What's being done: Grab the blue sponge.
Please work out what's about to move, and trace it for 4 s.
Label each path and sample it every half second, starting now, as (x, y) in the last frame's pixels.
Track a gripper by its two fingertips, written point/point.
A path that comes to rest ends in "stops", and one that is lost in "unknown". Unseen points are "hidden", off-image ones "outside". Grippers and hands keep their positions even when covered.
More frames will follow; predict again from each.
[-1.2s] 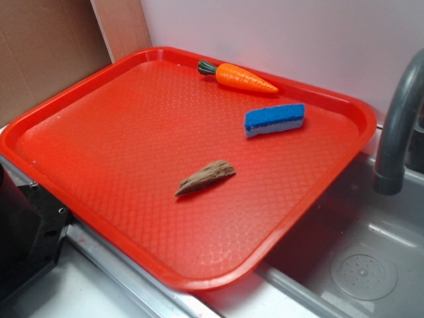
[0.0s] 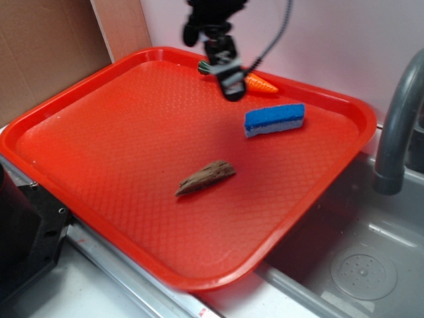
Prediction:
blue sponge: (274, 120) (275, 121) (275, 121) (275, 121) (275, 121) (276, 123) (252, 120) (159, 74) (90, 33)
robot's right gripper: (231, 66)/(243, 92) (253, 107)/(262, 137) (231, 116)/(236, 128) (169, 36)/(172, 43) (213, 76)/(221, 100) (267, 111)/(280, 142) (268, 124)/(279, 146) (169, 66)/(182, 81) (72, 24)/(93, 34)

